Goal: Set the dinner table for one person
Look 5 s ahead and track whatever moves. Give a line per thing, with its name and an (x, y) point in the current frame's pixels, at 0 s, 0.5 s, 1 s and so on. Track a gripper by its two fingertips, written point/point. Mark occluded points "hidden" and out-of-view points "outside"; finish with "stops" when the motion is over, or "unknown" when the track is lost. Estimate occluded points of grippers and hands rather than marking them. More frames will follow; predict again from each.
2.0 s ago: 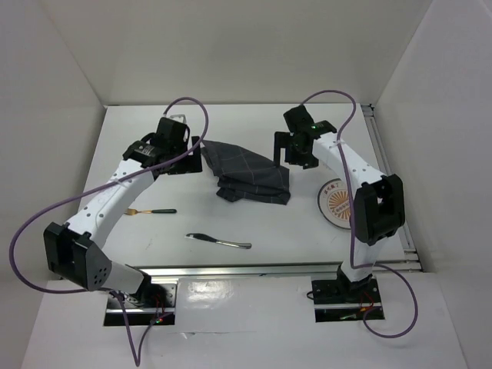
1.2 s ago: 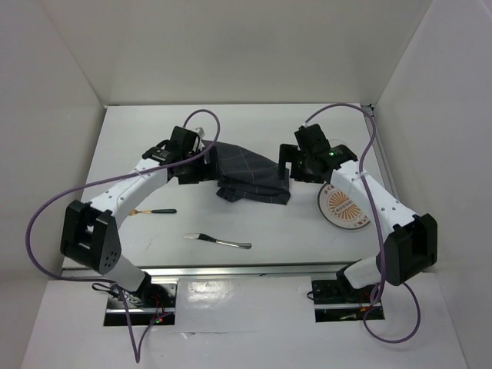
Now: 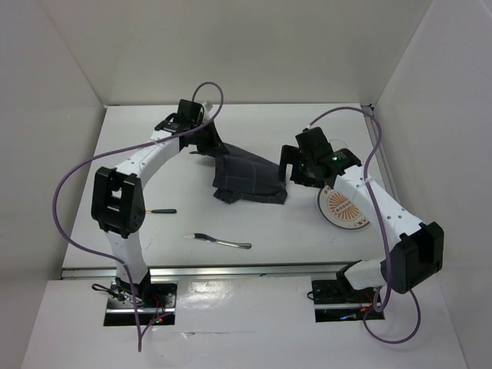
dark checked cloth placemat: (246, 174) (229, 174) (228, 169) (226, 167) (237, 122) (242, 150) (244, 197) stops
robot's left gripper: (226, 152)/(226, 152) (228, 137)/(228, 137) (232, 130)/(232, 130) (231, 128)/(231, 128) (218, 101)/(218, 101) (197, 136)/(199, 135) (184, 145)/(195, 141) (167, 227)/(182, 219) (172, 239)/(184, 231) stops
robot's right gripper: (278, 179)/(304, 183) (267, 190)/(290, 196) (250, 206)/(273, 205) (252, 201)/(252, 201) (270, 116)/(270, 116) (269, 164)/(277, 161) (262, 201)/(285, 195) (274, 213)/(283, 215) (281, 218)/(291, 223) (290, 212)/(301, 222) (304, 210)/(313, 222)

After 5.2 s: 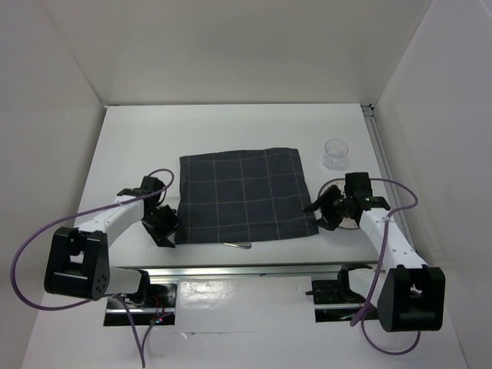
dark checked cloth placemat: (244, 197) (243, 197) (243, 197) (243, 191) (243, 162) (246, 140) (248, 141) (244, 126) (239, 136) (239, 169) (240, 170)
robot's left gripper: (173, 246)/(184, 237) (175, 247)/(183, 241) (180, 239)/(180, 239) (181, 230)/(181, 230) (178, 163)/(178, 163) (162, 114)/(162, 114) (158, 103)/(158, 103) (163, 83)/(163, 83) (169, 145)/(169, 145) (156, 187)/(172, 174) (189, 179)/(189, 179)
robot's right gripper: (305, 210)/(314, 222) (305, 219)/(315, 233) (305, 231)/(312, 240) (310, 229)/(310, 229) (321, 162)/(321, 162) (334, 113)/(334, 113) (334, 101)/(334, 101) (319, 77)/(319, 77) (309, 138)/(309, 138) (301, 170)/(320, 178) (288, 178)/(289, 178)

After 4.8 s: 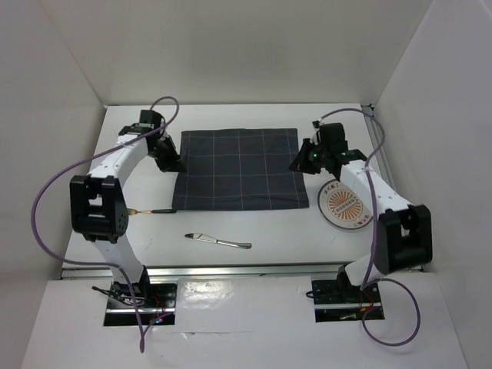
plate with orange sunburst: (347, 204) (347, 204) (347, 204) (347, 204) (347, 204) (347, 204) (347, 204) (347, 204) (347, 204) (347, 204) (344, 191)
robot's left gripper: (184, 170)/(184, 170) (190, 181)/(190, 181) (194, 183)/(194, 183) (195, 184)/(195, 184) (188, 181)/(190, 181) (178, 159)/(194, 153) (192, 158)/(210, 155) (195, 162)/(212, 158) (195, 167)/(212, 163) stops
robot's right gripper: (292, 168)/(292, 168) (285, 185)/(285, 185) (291, 194)/(291, 194) (297, 199)/(298, 199) (292, 176)/(307, 181) (328, 184)/(345, 203) (333, 198)/(342, 221) (332, 206)/(335, 231) (332, 214)/(333, 236) (333, 211)/(332, 227) (339, 213)/(339, 213)

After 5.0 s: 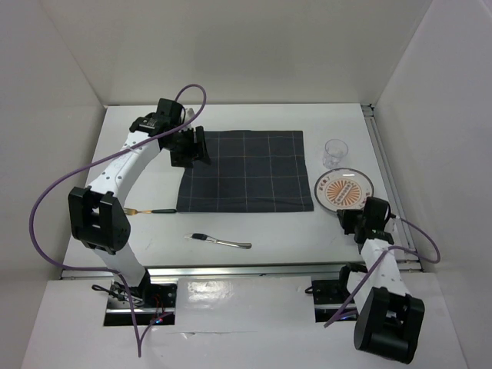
plate with orange sunburst: (344, 191) (353, 191) (323, 171) (273, 151) (252, 156) (246, 165) stops
robot's left gripper: (192, 166)/(210, 162) (193, 167)/(211, 163) (186, 163)/(204, 158) (177, 169)/(195, 163) (169, 172)/(187, 164) (169, 174)/(187, 166) (170, 175)/(188, 167) (172, 175)/(189, 166) (172, 176)/(190, 168) (172, 176)/(190, 168) (173, 172)/(190, 165)
robot's right gripper: (339, 213)/(339, 213) (348, 215)/(348, 216) (332, 197)/(332, 198) (285, 167)/(285, 168) (271, 169)/(271, 169) (265, 178)/(266, 178) (255, 167)/(268, 178) (276, 132)/(295, 141) (342, 134)/(360, 148) (340, 152)/(353, 163) (345, 157)/(346, 158)

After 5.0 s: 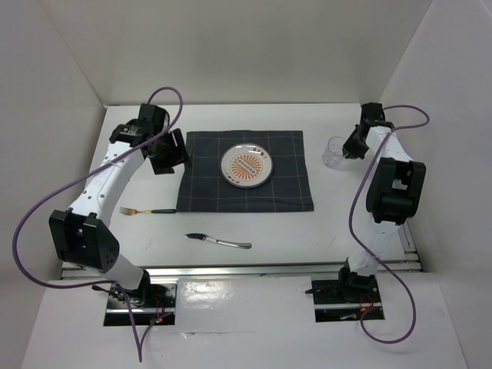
clear drinking glass: (334, 152) (301, 129) (285, 138) (288, 136) stops
gold fork with dark handle: (148, 211) (148, 211) (148, 211) (148, 211) (148, 211) (148, 211) (148, 211) (148, 211) (143, 198) (177, 148) (200, 167)
robot's left gripper: (173, 171)/(191, 164) (176, 174)/(192, 167) (176, 178)/(193, 171) (175, 179)/(192, 172) (174, 179)/(192, 171) (146, 201)/(159, 188) (155, 216)/(163, 202) (162, 219)/(168, 207) (160, 212)/(162, 208) (188, 161)/(193, 160) (199, 183)/(204, 183)
robot's right gripper: (345, 156)/(346, 156) (311, 122)/(312, 122) (295, 138)/(296, 139) (299, 138)/(300, 138) (288, 134)/(309, 141) (296, 118)/(320, 126) (300, 134)/(324, 142) (299, 139)/(324, 146) (300, 139)/(325, 145) (300, 139)/(325, 145) (305, 143)/(330, 150)

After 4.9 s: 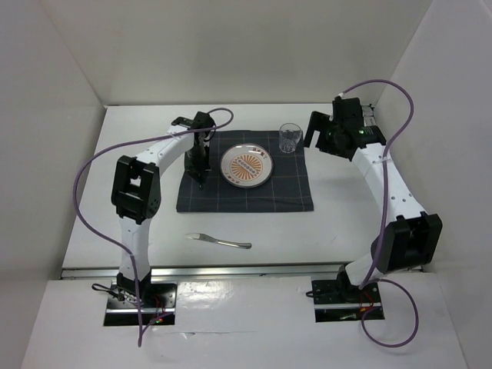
gold fork with dark handle: (200, 165) (201, 173) stops
silver table knife: (218, 241) (218, 241) (218, 241) (218, 241) (218, 241) (218, 241) (218, 241) (218, 241) (219, 239) (225, 230) (250, 198)
robot's left gripper: (199, 181)/(204, 181) (199, 188)/(204, 188) (199, 191)/(203, 191) (193, 191)/(207, 191) (189, 163)/(205, 162) (183, 169)/(196, 166) (171, 148)/(185, 142) (170, 151)/(184, 146) (167, 155)/(181, 149) (164, 153)/(177, 147) (164, 151)/(177, 145)
robot's right gripper: (304, 143)/(330, 151) (307, 145)/(333, 152) (308, 146)/(334, 154) (296, 150)/(322, 154) (241, 208)/(263, 195) (228, 236)/(244, 217) (228, 247)/(236, 234) (228, 247)/(233, 239) (228, 244)/(230, 241) (231, 239)/(233, 235) (255, 202)/(258, 200)

